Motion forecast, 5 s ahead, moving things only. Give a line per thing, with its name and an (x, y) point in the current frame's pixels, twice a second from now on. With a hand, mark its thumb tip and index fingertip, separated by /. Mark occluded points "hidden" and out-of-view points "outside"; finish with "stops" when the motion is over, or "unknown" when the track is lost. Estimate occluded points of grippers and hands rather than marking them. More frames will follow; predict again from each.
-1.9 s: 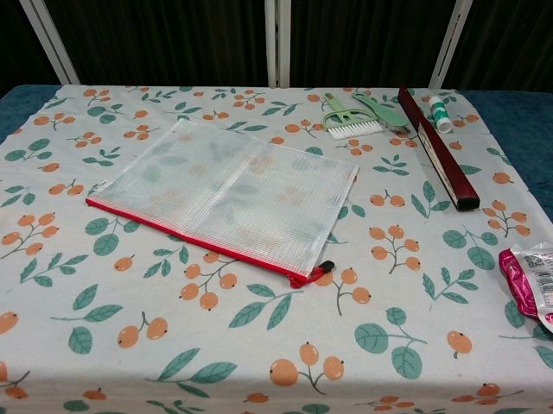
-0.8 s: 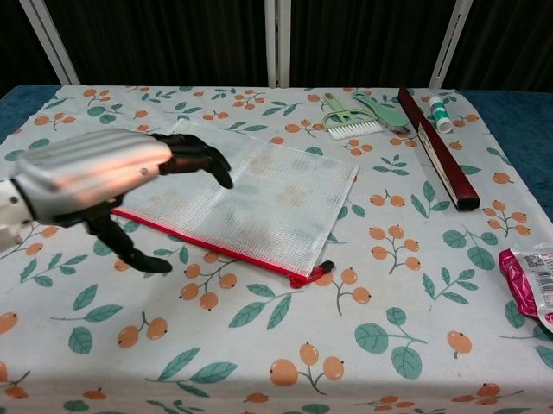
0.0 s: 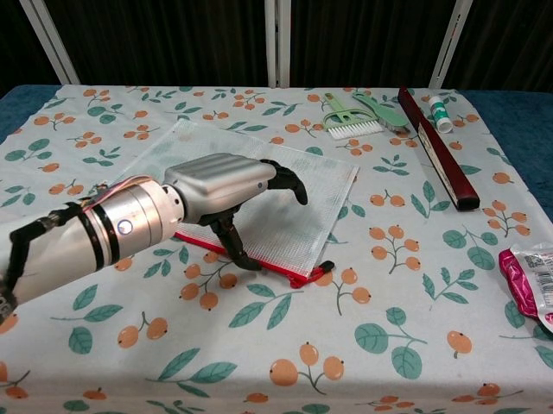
mesh pouch with red zipper: (234, 195) (222, 158) (222, 158) (222, 158) (222, 158) (222, 157) (221, 156) (217, 149) (207, 136) (194, 126) (186, 120)
left robot hand: (259, 267)/(304, 202) (264, 204)/(286, 149) (277, 215)/(291, 189) (300, 228)/(308, 208) (306, 231)/(311, 215) (310, 228)/(311, 216) (311, 224)/(310, 215) (301, 194)/(299, 186) (257, 129)/(251, 120) (211, 85)/(203, 76) (195, 66)/(185, 58)
right robot hand: outside outside outside outside outside outside outside outside outside (378, 86)/(363, 13) (306, 89)/(279, 19)

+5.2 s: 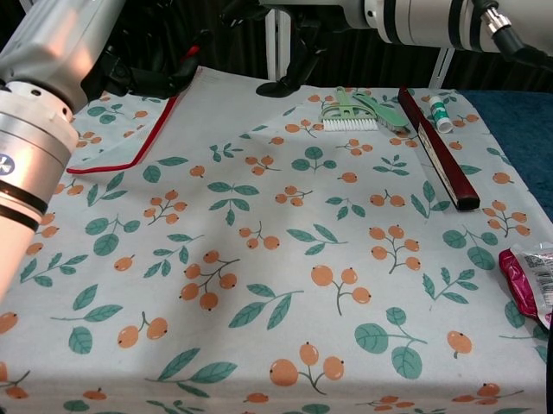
mesh pouch with red zipper: (185, 119) (185, 118) (183, 118) (183, 113) (197, 98) (213, 87) (228, 79) (243, 74) (264, 101) (272, 121) (283, 127)
left robot hand: (194, 61)/(184, 53) (192, 56)/(183, 49) (189, 55)/(181, 47) (174, 47)/(165, 40) (158, 50)/(152, 41) (155, 61)/(151, 51) (156, 87)/(152, 78) (158, 129)/(153, 121) (159, 160)/(154, 153) (148, 171)/(143, 164) (131, 173)/(127, 166)
right robot hand: (258, 91)/(224, 22) (225, 79)/(197, 28) (202, 80)/(185, 30) (185, 63)/(173, 30) (182, 33)/(177, 18) (184, 18)/(182, 6) (192, 6)/(191, 0) (207, 1)/(205, 0) (226, 36)/(223, 25) (245, 64)/(240, 51) (279, 65)/(274, 52)

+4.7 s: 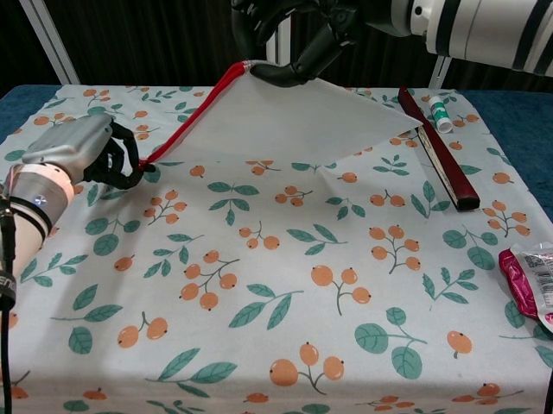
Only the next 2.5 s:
mesh pouch with red zipper: (273, 126) (289, 128) (302, 135) (279, 189) (295, 224) (300, 229)
left robot hand: (140, 172)/(136, 165) (126, 174)/(121, 168) (114, 176)/(109, 170) (103, 157)/(96, 92) (39, 151)/(22, 81) outside
right robot hand: (252, 70)/(248, 57) (297, 62)/(291, 49) (333, 69)/(325, 56) (359, 186)/(313, 165) (445, 214)/(377, 140) outside

